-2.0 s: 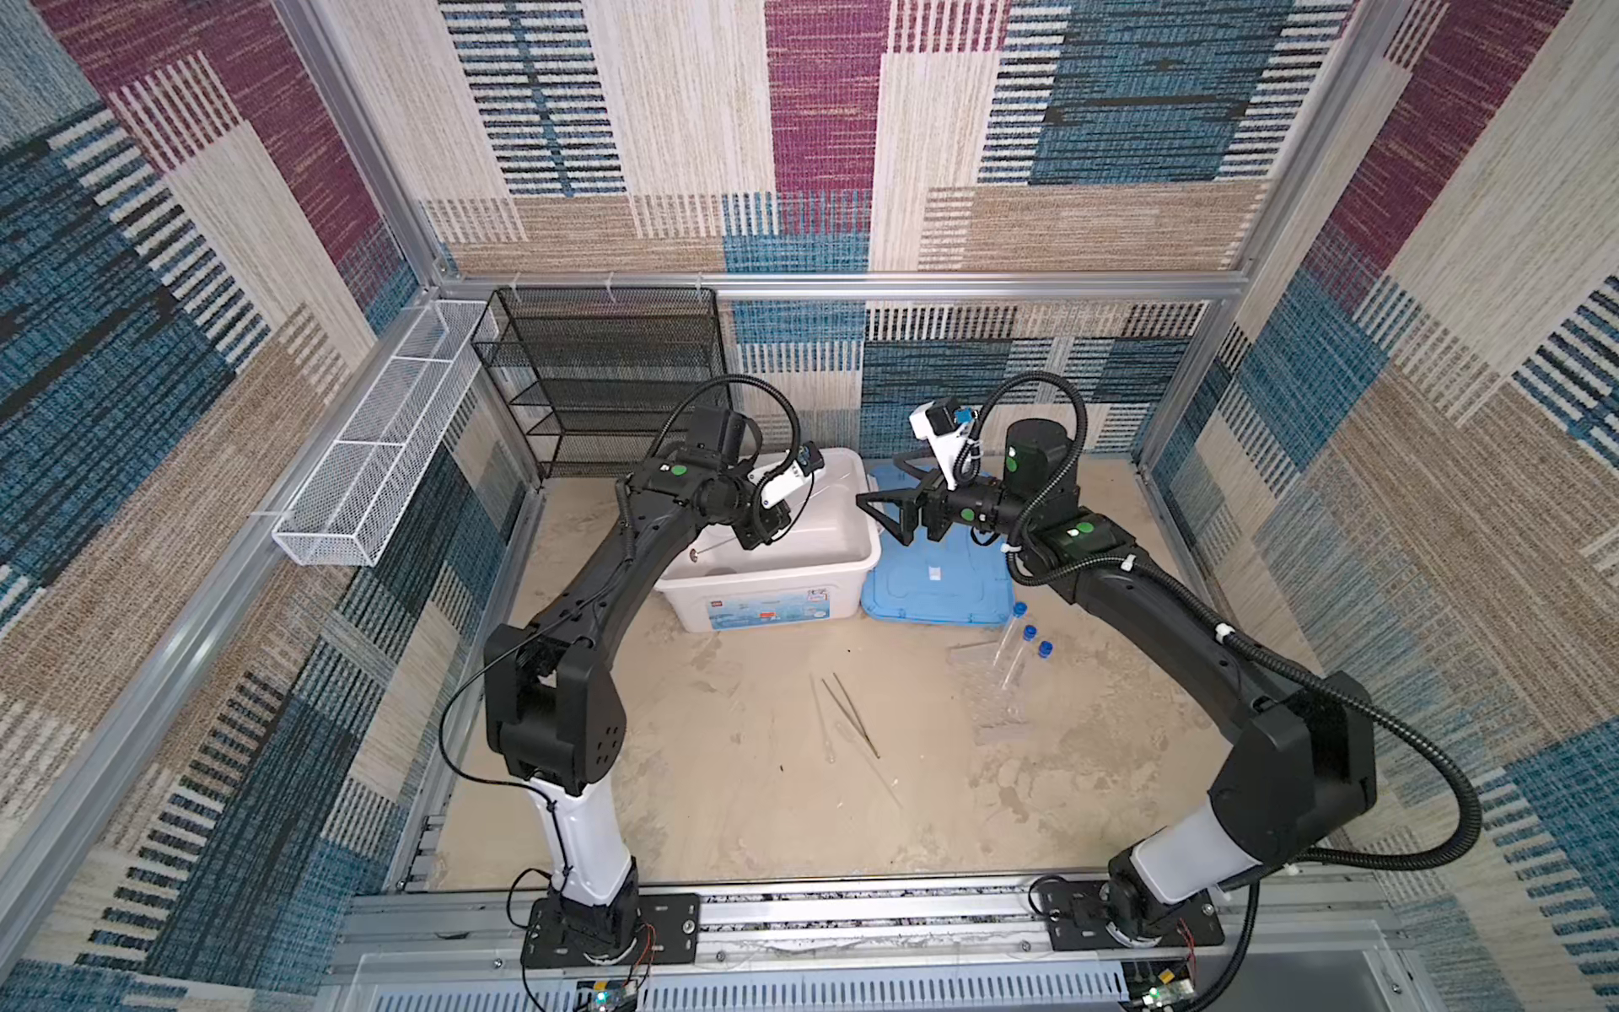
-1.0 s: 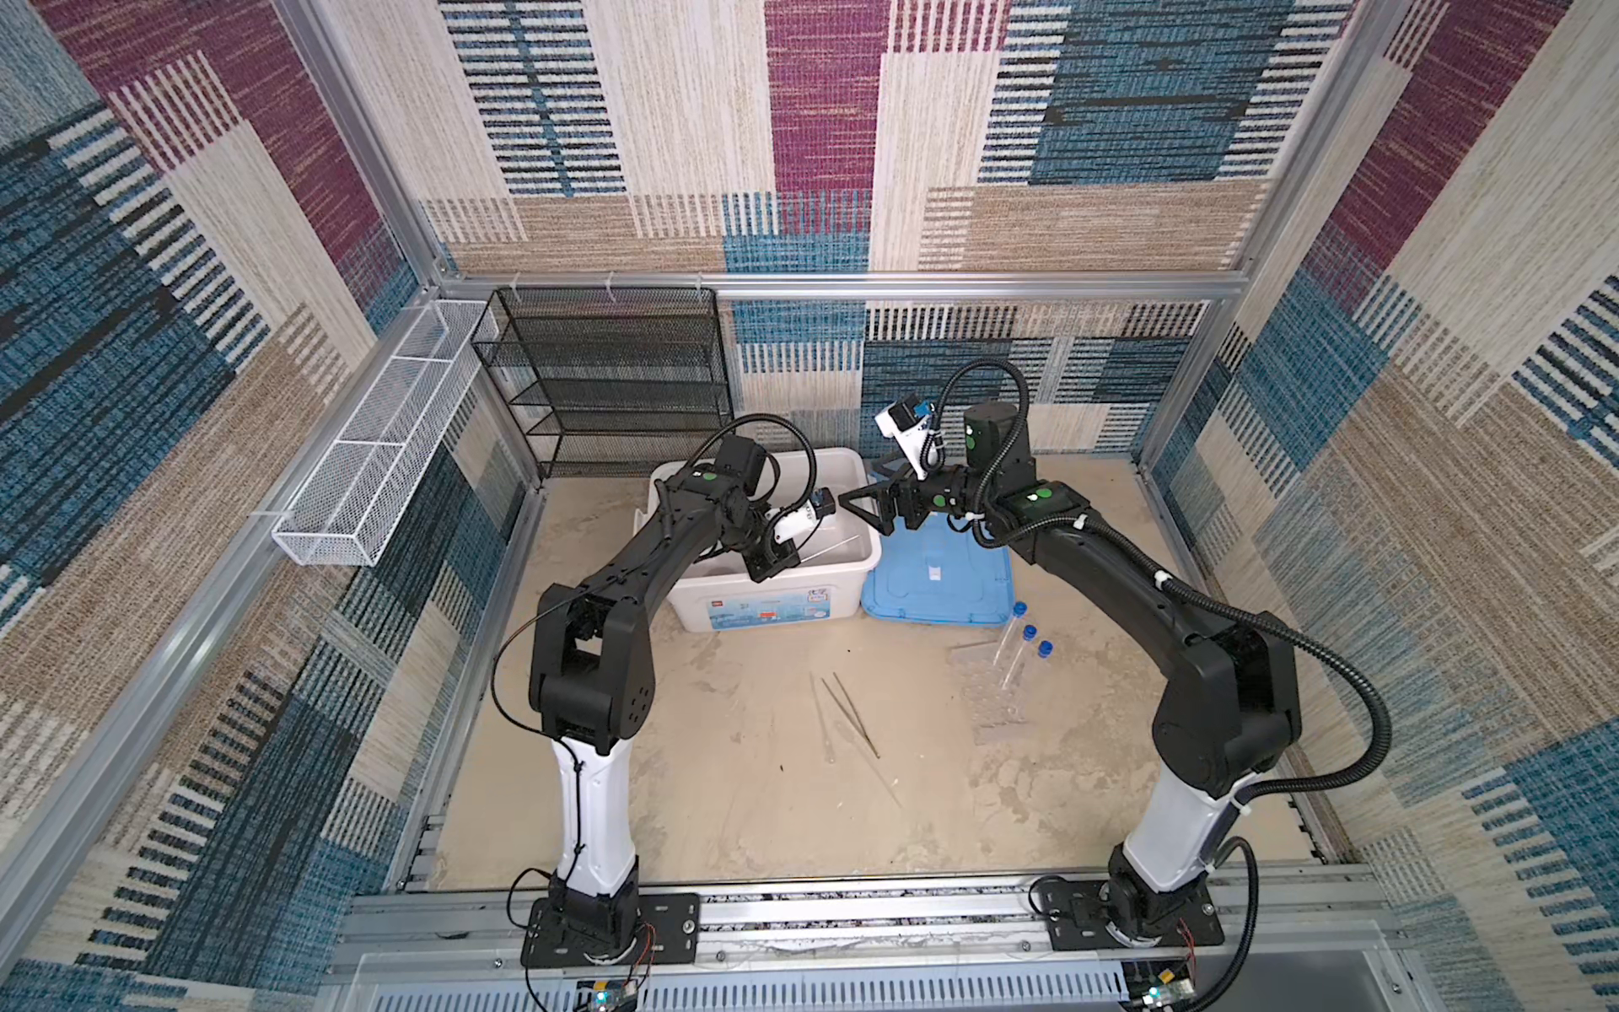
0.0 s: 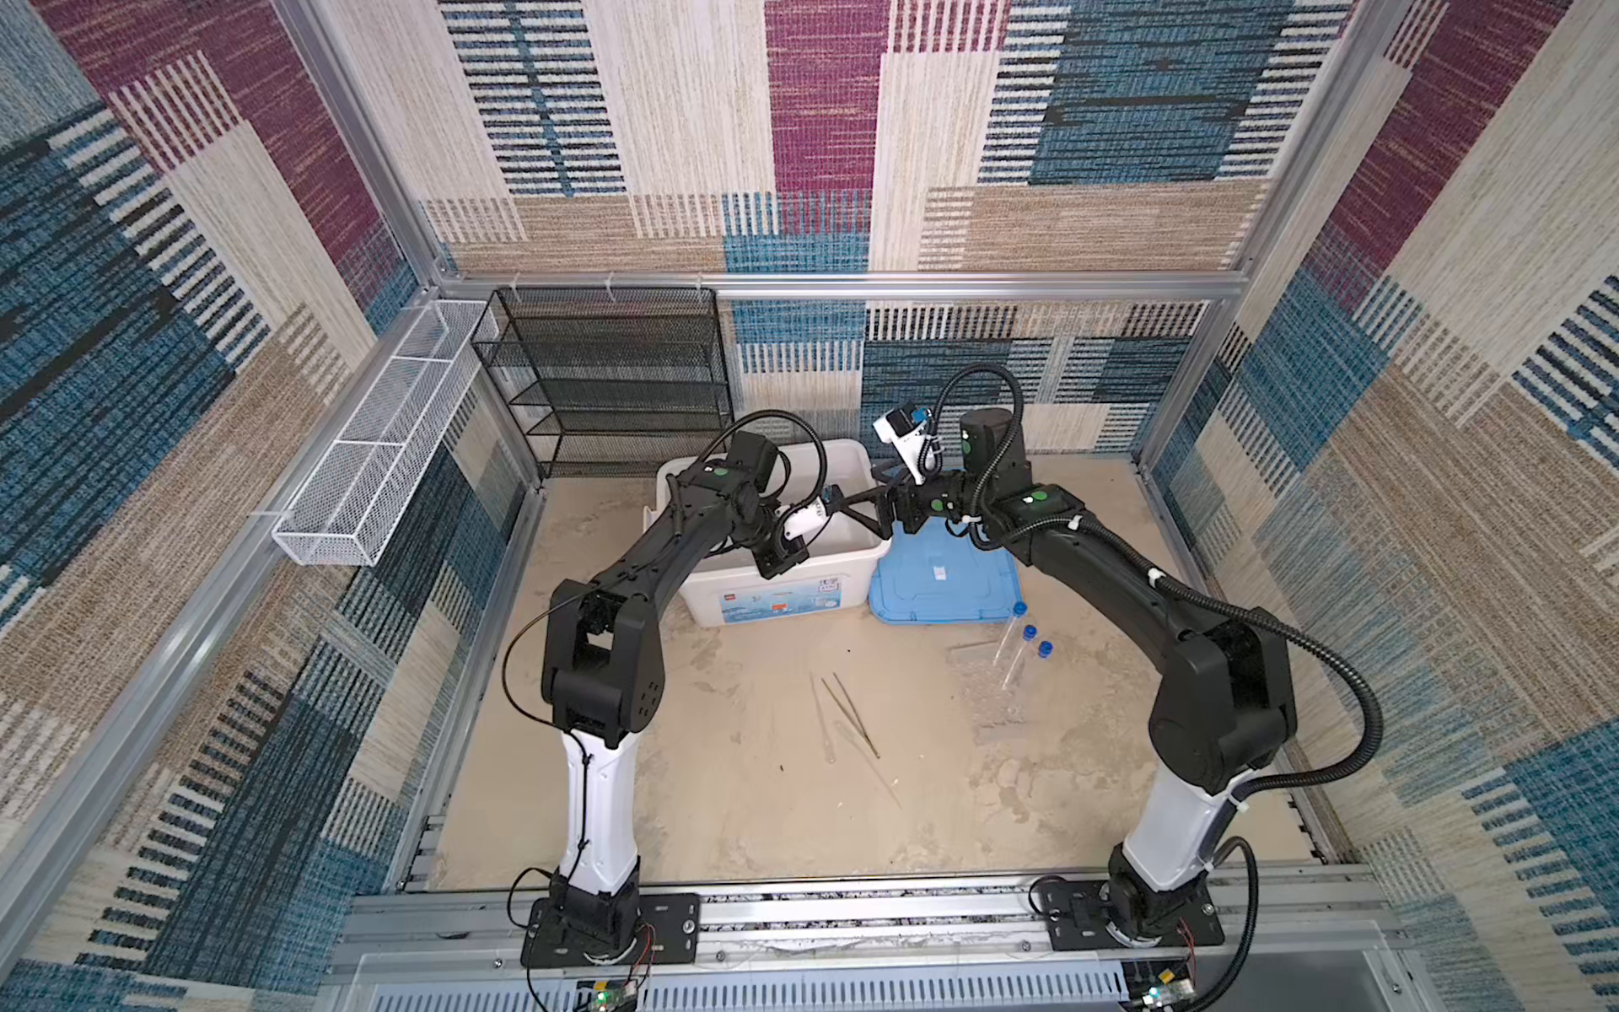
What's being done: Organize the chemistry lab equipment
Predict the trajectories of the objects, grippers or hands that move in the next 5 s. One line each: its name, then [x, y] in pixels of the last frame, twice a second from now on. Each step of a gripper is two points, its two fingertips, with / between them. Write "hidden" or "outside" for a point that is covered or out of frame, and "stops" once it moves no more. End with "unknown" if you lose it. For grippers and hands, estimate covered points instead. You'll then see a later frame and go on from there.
robot's left gripper: [807, 561]/[807, 562] [807, 557]/[807, 559] [791, 519]/[804, 544] [764, 447]/[818, 478] [764, 558]/[817, 542] [796, 650]/[843, 626] [809, 688]/[847, 665] [824, 697]/[850, 681] stops
robot's right gripper: [841, 504]/[871, 473] [841, 508]/[872, 477] [841, 506]/[873, 475] [859, 488]/[900, 459] [900, 527]/[947, 501] [909, 607]/[954, 579] [910, 615]/[958, 587] stops

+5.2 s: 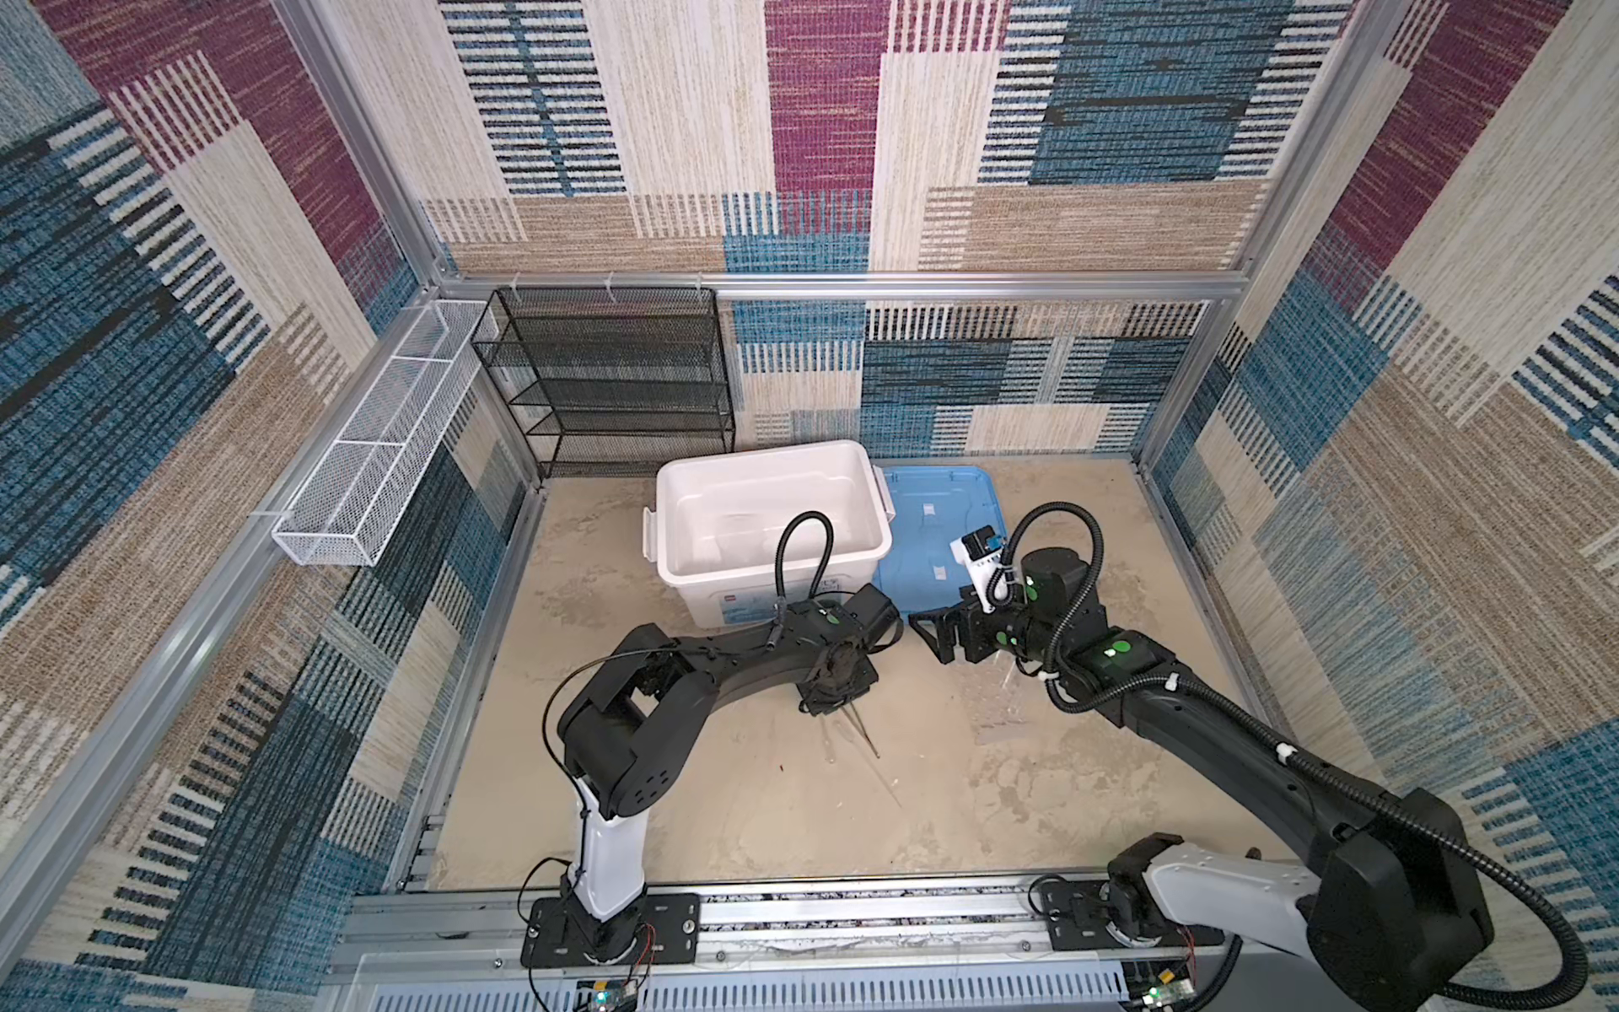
metal tweezers: [853, 713] [853, 713] [855, 713] [873, 683] [824, 566] [793, 515] [786, 527] [784, 539] hidden hidden hidden
robot's left gripper: [835, 699]/[850, 690] [839, 698]/[848, 693] [845, 695]/[848, 694] [858, 650]/[859, 649] [802, 492]/[803, 492] [784, 468]/[786, 468] [782, 503]/[783, 503] [782, 523]/[783, 523] [780, 531]/[788, 529] [765, 515]/[798, 508] [740, 482]/[800, 463]
robot's right gripper: [910, 619]/[959, 594] [909, 619]/[958, 594] [909, 619]/[958, 594] [919, 596]/[969, 568] [891, 525]/[939, 495] [838, 476]/[881, 453] [819, 501]/[858, 478] [807, 515]/[843, 492] [803, 520]/[838, 496] [804, 510]/[841, 485] [818, 494]/[864, 464]

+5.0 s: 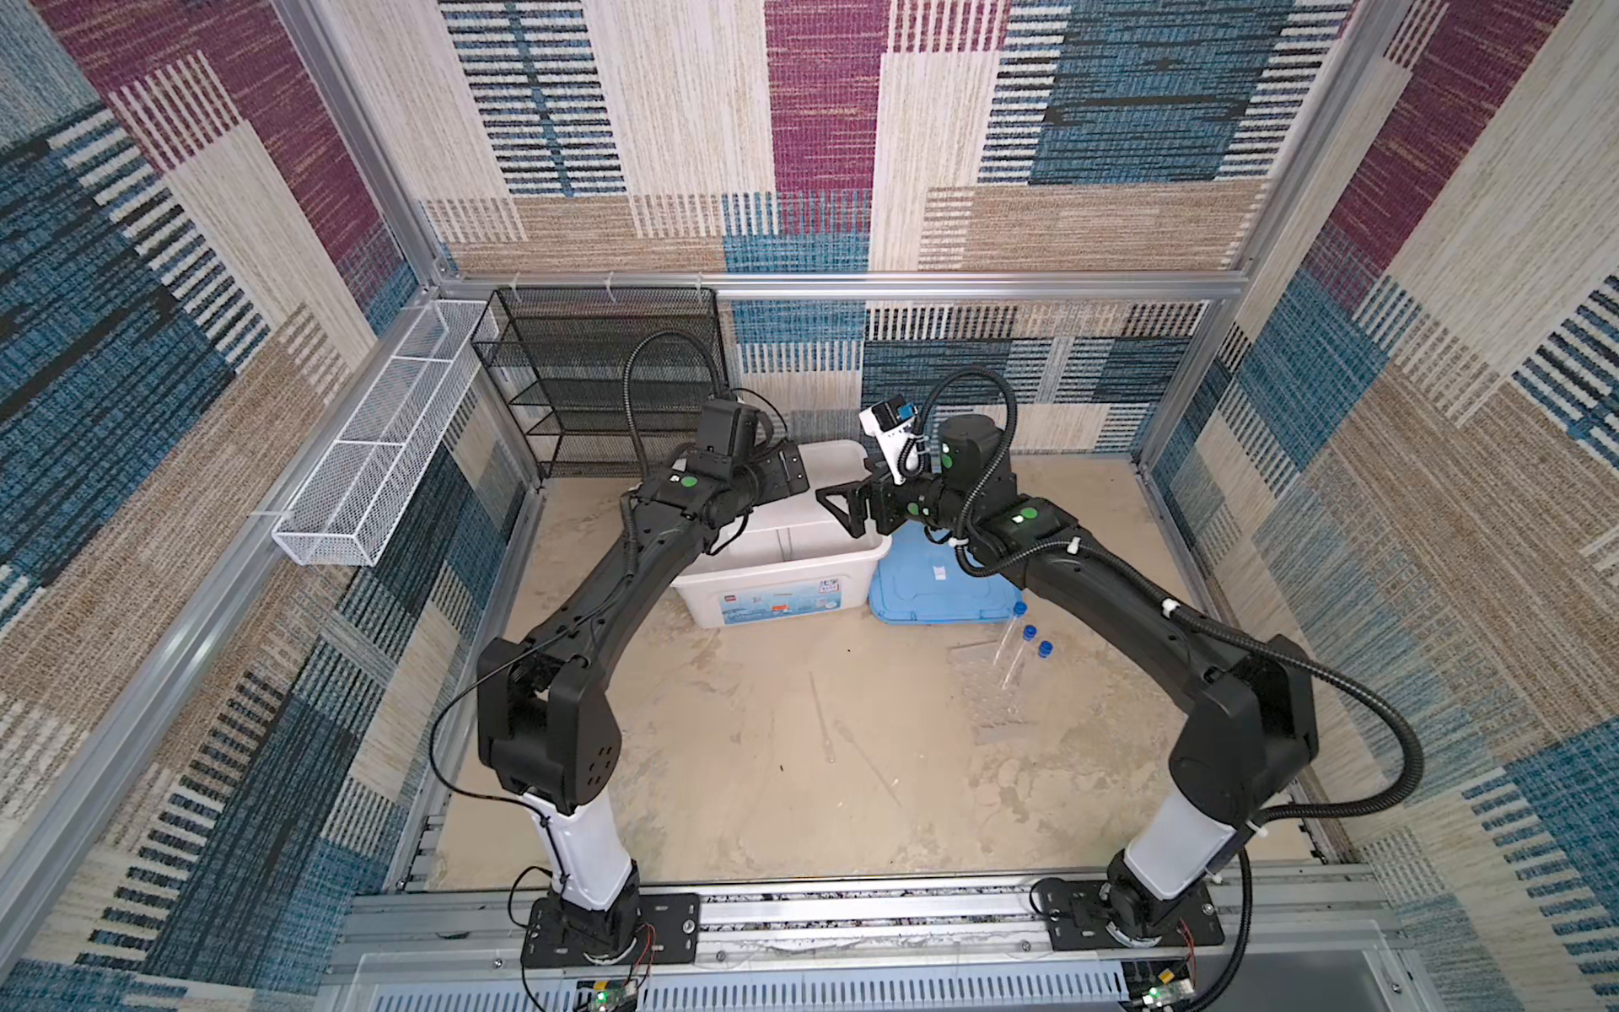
clear plastic dropper: [820, 716] [820, 716] [820, 716] hidden hidden hidden hidden [812, 572] [824, 519] [837, 519] hidden
robot's left gripper: [740, 481]/[800, 463] [754, 570]/[803, 550] [798, 721]/[831, 709] [818, 742]/[839, 735] [816, 755]/[830, 751] [820, 751]/[822, 750] [811, 689]/[814, 688] [801, 533]/[804, 532] [839, 500]/[842, 498] [850, 523]/[853, 522] [848, 549]/[851, 548]
robot's right gripper: [818, 494]/[864, 464] [872, 559]/[918, 521] [878, 632]/[919, 597] [878, 649]/[919, 616] [881, 645]/[924, 612] [884, 640]/[929, 607] [878, 637]/[918, 600] [889, 550]/[929, 517] [877, 481]/[925, 462] [871, 499]/[920, 482] [866, 506]/[908, 489]

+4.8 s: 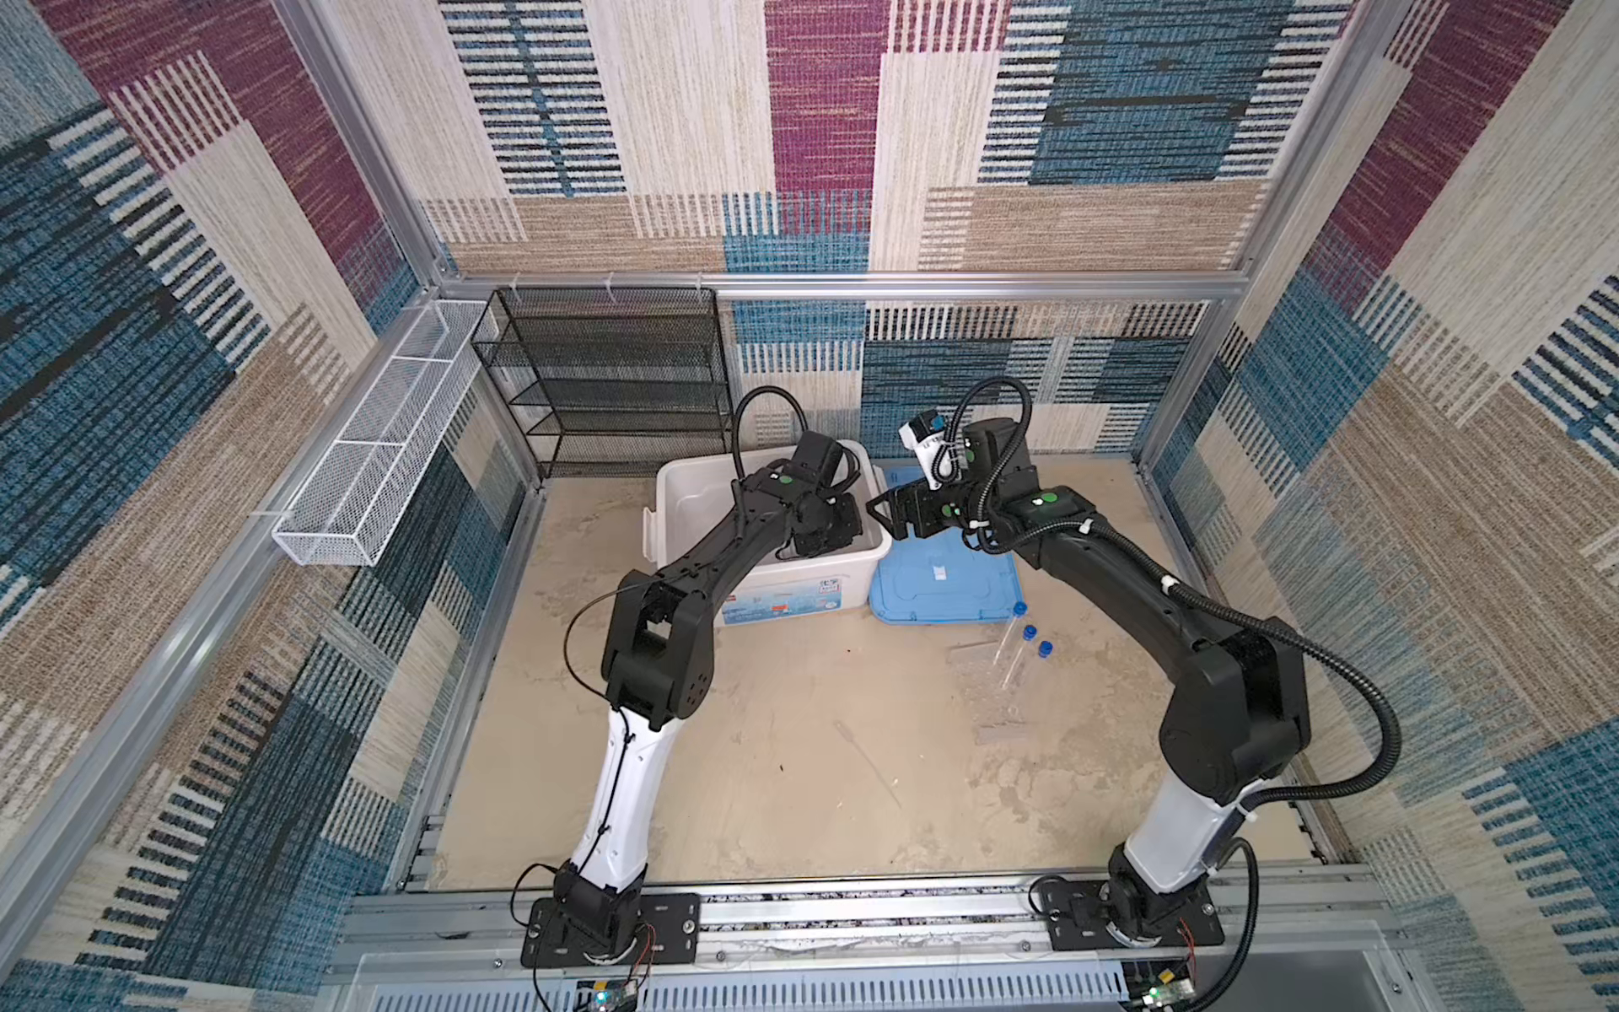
thin glass stirring rod: [868, 756] [868, 756] [868, 756] [868, 756] [868, 756] [868, 756] [868, 756] [868, 756] [841, 710] [794, 584] [820, 491]
robot's left gripper: [850, 538]/[853, 537] [847, 559]/[851, 557] [830, 549]/[860, 539] [797, 517]/[855, 497] [793, 616]/[839, 596] [826, 719]/[854, 696] [838, 733]/[855, 717] [846, 736]/[849, 733] [830, 692]/[831, 691] [776, 556]/[777, 555] [806, 459]/[807, 458]
robot's right gripper: [869, 506]/[912, 489] [858, 511]/[898, 493] [856, 514]/[895, 496] [866, 514]/[912, 491] [885, 609]/[929, 575] [891, 630]/[935, 597] [893, 634]/[938, 602] [896, 637]/[942, 605] [894, 631]/[939, 598] [867, 567]/[906, 533] [860, 498]/[904, 483]

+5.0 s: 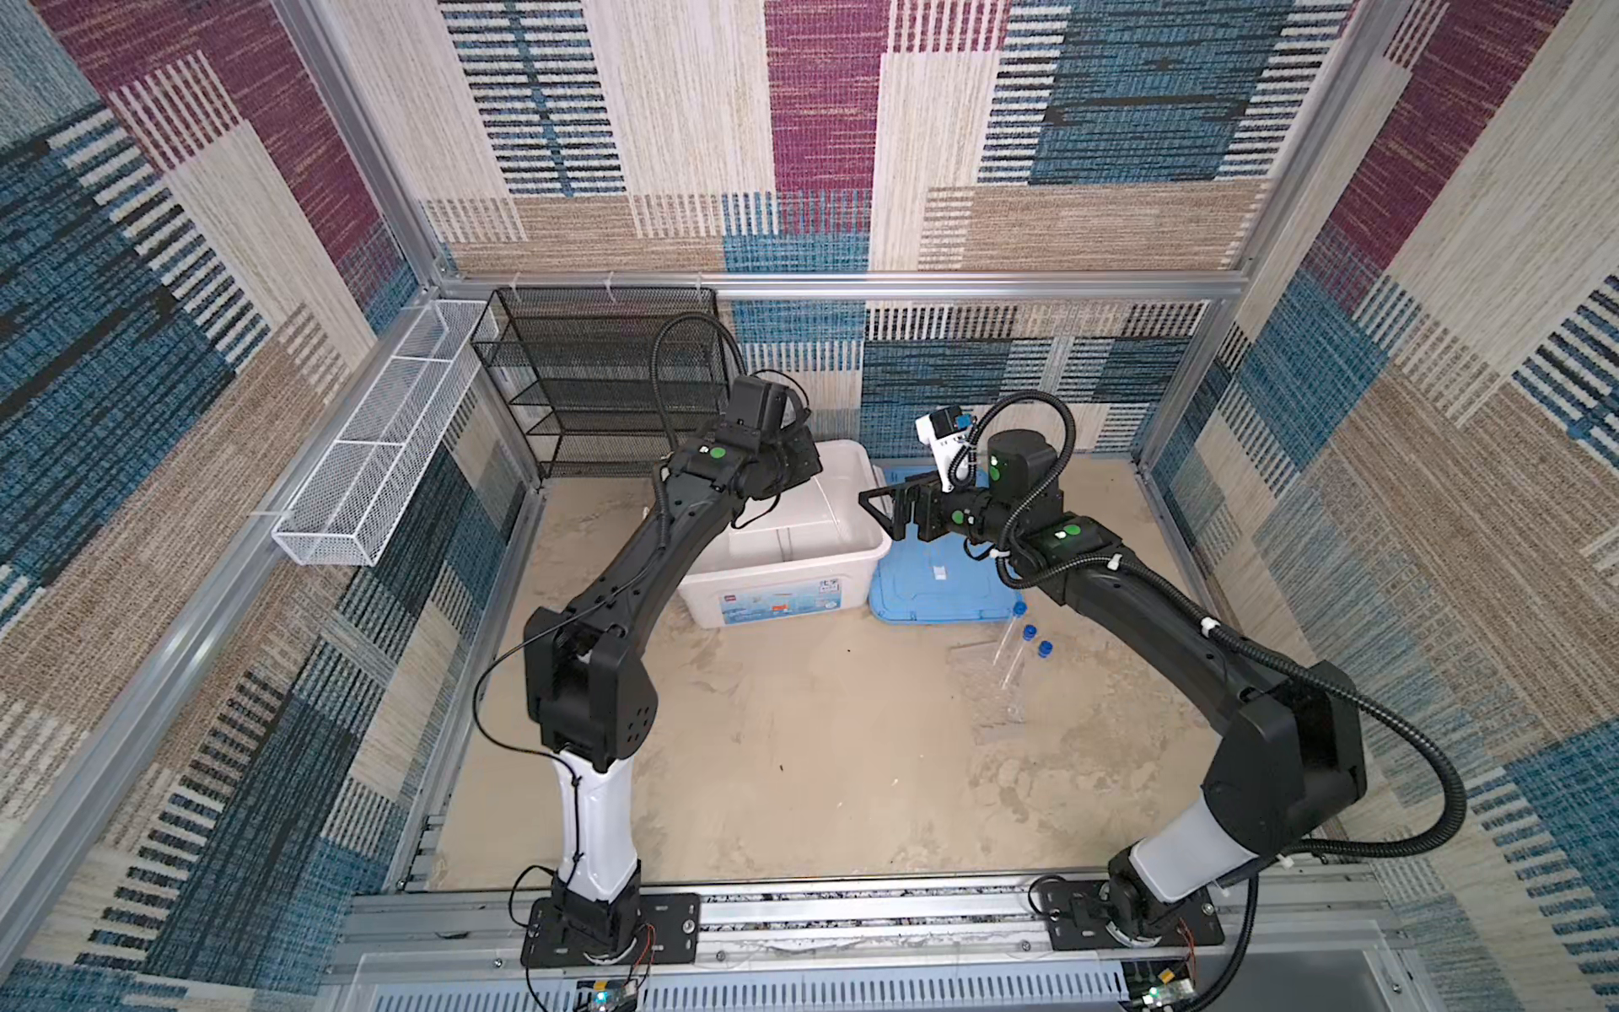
thin glass stirring rod: [820, 491] [830, 506] [832, 523] hidden hidden hidden hidden hidden hidden hidden hidden
robot's left gripper: [806, 459]/[807, 458] [831, 485]/[833, 485] [839, 514]/[840, 514] [834, 523]/[844, 519] [811, 506]/[848, 498] [784, 480]/[843, 467] [778, 555]/[830, 540] [792, 607]/[840, 590] [792, 618]/[837, 597] [792, 617]/[836, 597] [805, 616]/[851, 597]
robot's right gripper: [860, 498]/[904, 483] [854, 497]/[896, 478] [852, 504]/[893, 481] [851, 505]/[892, 481] [859, 495]/[905, 469] [913, 466]/[970, 446] [975, 485]/[1030, 483] [998, 535]/[1027, 534] stops

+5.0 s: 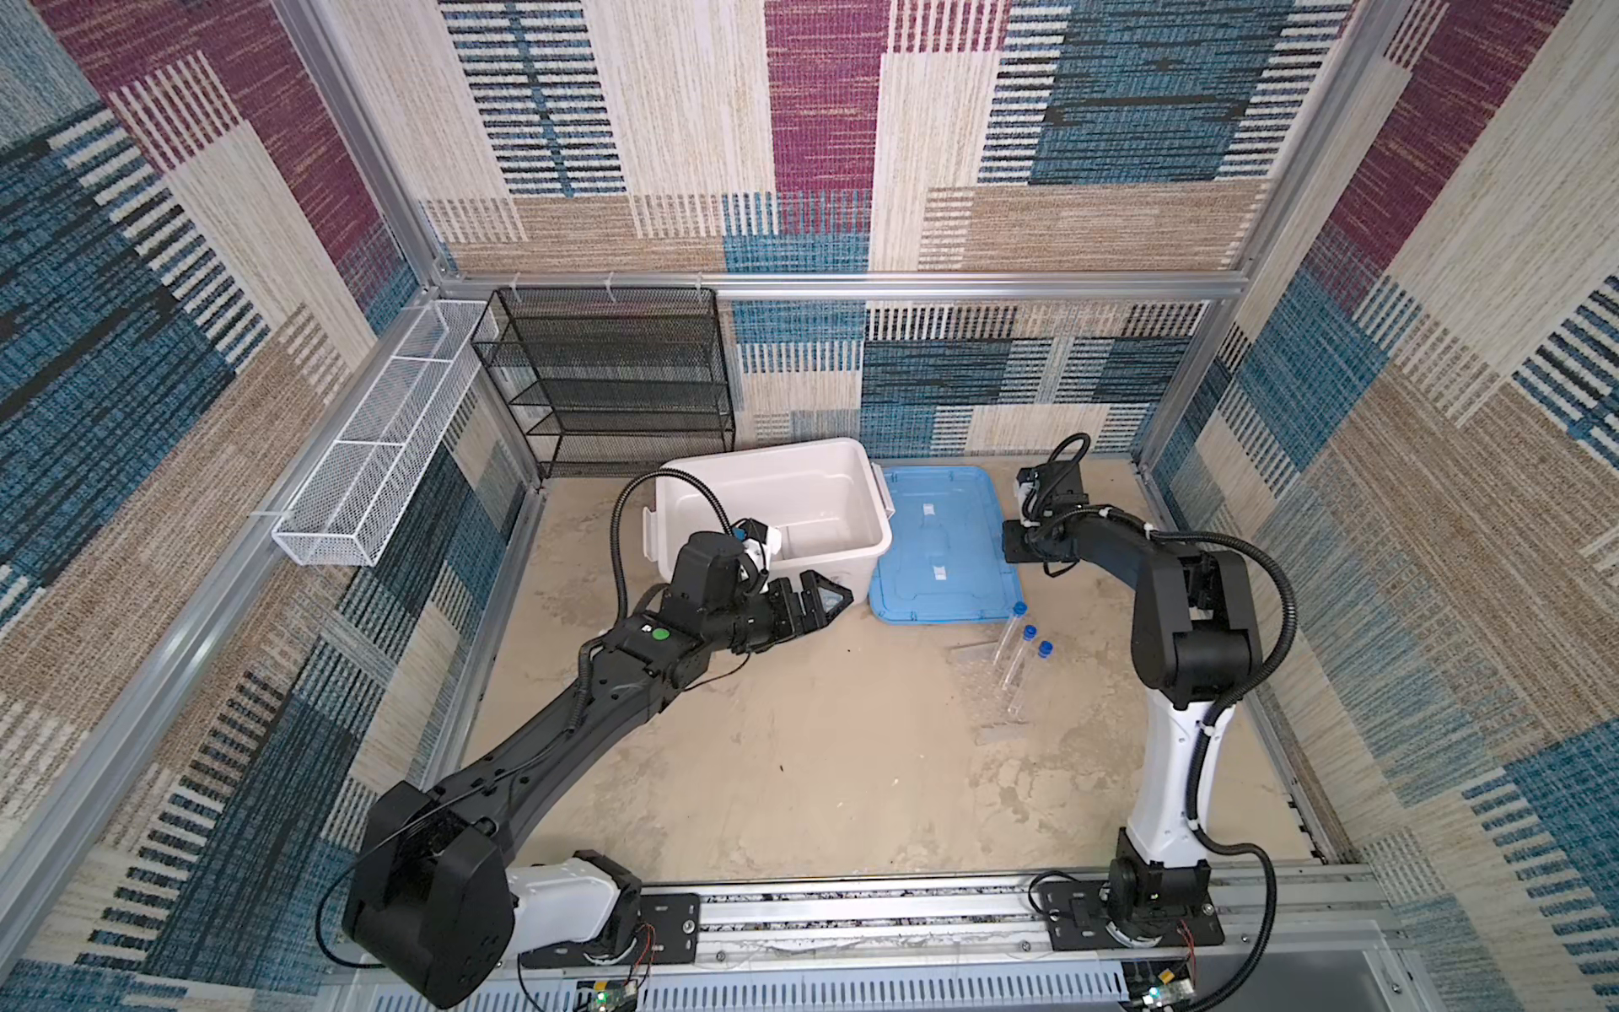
blue plastic lid: [944, 541] [944, 541] [955, 534] [966, 526] [984, 491] [1002, 448] [967, 455] [950, 463] [929, 456] [858, 423] [756, 412]
robot's left gripper: [805, 616]/[851, 597] [813, 628]/[860, 611] [812, 629]/[859, 612] [813, 612]/[862, 597] [814, 589]/[866, 578] [824, 545]/[876, 543] [857, 520]/[898, 524] [866, 515]/[884, 516] [865, 516]/[868, 516] [793, 480]/[798, 479] [665, 459]/[672, 461]
robot's right gripper: [1005, 545]/[1028, 545] [1005, 548]/[1019, 548] [1017, 542]/[1019, 542] [1037, 513]/[1039, 513] [1064, 478]/[1067, 478] [1097, 446]/[1099, 446] [1062, 455]/[1064, 455] [1045, 463]/[1047, 463] [1023, 469]/[1029, 469] [987, 463]/[1022, 461] [936, 435]/[966, 426]

